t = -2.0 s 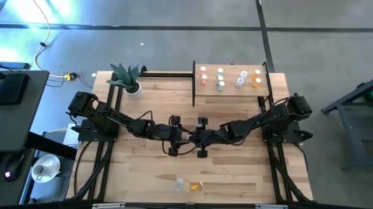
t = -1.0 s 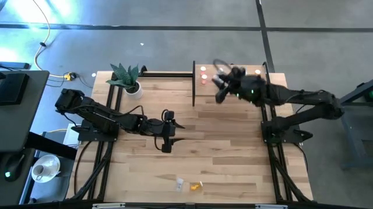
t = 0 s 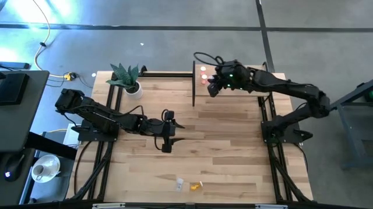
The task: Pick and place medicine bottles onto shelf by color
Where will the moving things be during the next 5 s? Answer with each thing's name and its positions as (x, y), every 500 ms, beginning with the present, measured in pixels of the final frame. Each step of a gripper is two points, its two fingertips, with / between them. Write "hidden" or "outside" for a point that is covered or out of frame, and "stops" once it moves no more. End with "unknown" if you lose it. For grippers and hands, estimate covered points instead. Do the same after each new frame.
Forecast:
pink bottle with white cap: (210, 80) hidden hidden hidden (206, 87) stops
robot's left gripper: (185, 129)/(184, 139) (184, 129)/(183, 139) (184, 129)/(183, 139) (184, 129)/(183, 139) (183, 129)/(183, 139) (181, 131)/(181, 140) (178, 142)/(177, 152) stops
robot's right gripper: (208, 80)/(211, 78) (204, 87)/(207, 84) (204, 86)/(207, 83) (203, 87)/(207, 83) (205, 91)/(208, 87) (207, 123)/(209, 117) (206, 150)/(206, 143) (201, 179)/(198, 171) (199, 189)/(196, 181) (199, 191)/(196, 183) (198, 187)/(197, 183)

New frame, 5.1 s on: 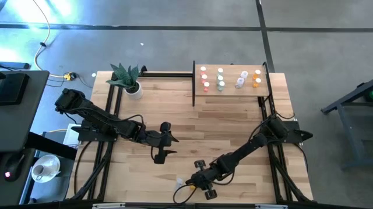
orange bottle with white cap: (196, 186) (195, 181) (194, 154) (195, 137) (196, 134) (195, 135) (195, 135) (195, 133) (195, 132) (195, 129) (197, 122)
robot's left gripper: (178, 142)/(177, 152) (178, 145)/(176, 155) (182, 148)/(180, 157) (186, 141)/(185, 150) (190, 134)/(189, 142) (192, 134)/(191, 141) (193, 134)/(192, 141) (193, 134)/(192, 139) (193, 135)/(193, 138) (194, 133)/(193, 136) (194, 124)/(194, 127)
robot's right gripper: (198, 187)/(197, 184) (196, 181)/(195, 178) (195, 156)/(194, 153) (197, 132)/(196, 130) (196, 134)/(194, 133) (196, 133)/(194, 133) (196, 133)/(194, 132) (196, 130)/(194, 130) (196, 130)/(194, 130) (196, 131)/(193, 129) (197, 128)/(196, 125)

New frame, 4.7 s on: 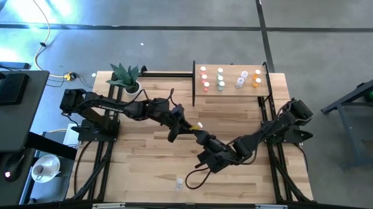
orange bottle with white cap: (196, 127) (197, 119) (198, 119) (202, 130) (204, 138) (203, 139) (203, 139) (204, 139) (204, 139) (210, 132) hidden
robot's left gripper: (194, 130)/(193, 133) (196, 121)/(195, 124) (197, 120)/(196, 124) (204, 128)/(203, 132) (204, 139)/(202, 143) (204, 139)/(202, 143) (204, 138)/(203, 142) (205, 138)/(203, 142) (205, 137)/(203, 143) (205, 134)/(202, 143) (205, 132)/(202, 141)
robot's right gripper: (196, 132)/(192, 130) (200, 122)/(200, 118) (211, 100)/(218, 91) (217, 121)/(218, 111) (209, 139)/(208, 129) (207, 143)/(207, 133) (206, 143)/(205, 134) (205, 141)/(205, 136) (205, 141)/(205, 136) (207, 138)/(206, 133) (219, 116)/(221, 111)

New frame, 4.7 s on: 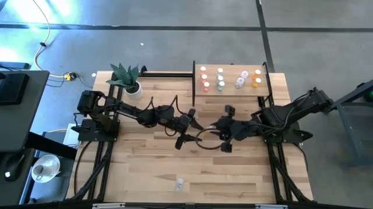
robot's right gripper: (210, 132)/(210, 127) (228, 104)/(231, 100) (246, 85)/(250, 83) (254, 86)/(259, 85) (254, 93)/(258, 92) (257, 93)/(261, 92) (257, 88)/(262, 88) (256, 88)/(260, 88) (255, 87)/(260, 87) stops

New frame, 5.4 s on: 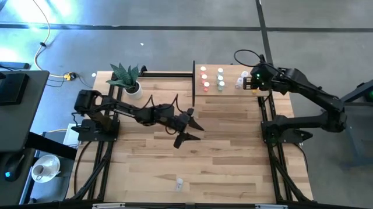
robot's left gripper: (204, 131)/(201, 139) (197, 129)/(195, 138) (196, 123)/(194, 132) stops
robot's right gripper: (252, 83)/(258, 83) (236, 72)/(241, 71) (237, 73)/(242, 72) (240, 74)/(246, 74) (247, 74)/(252, 74) (250, 75)/(251, 74) (252, 77)/(252, 77) (249, 76)/(249, 76) (248, 76)/(248, 76) (246, 75)/(246, 75) (244, 75)/(244, 75)

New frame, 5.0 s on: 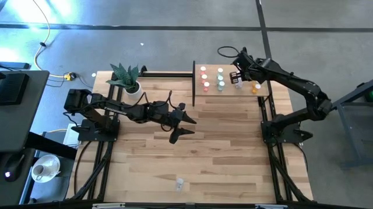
robot's left gripper: (196, 124)/(195, 133) (195, 124)/(194, 132) (187, 129)/(186, 138) (180, 136)/(179, 145) (171, 142)/(171, 151) stops
robot's right gripper: (244, 75)/(244, 75) (247, 73)/(247, 73) (233, 93)/(233, 93) (219, 121)/(219, 121) (200, 150)/(200, 149) (189, 175)/(185, 169) (187, 183)/(182, 178) (180, 181)/(175, 176) (181, 184)/(176, 179) stops

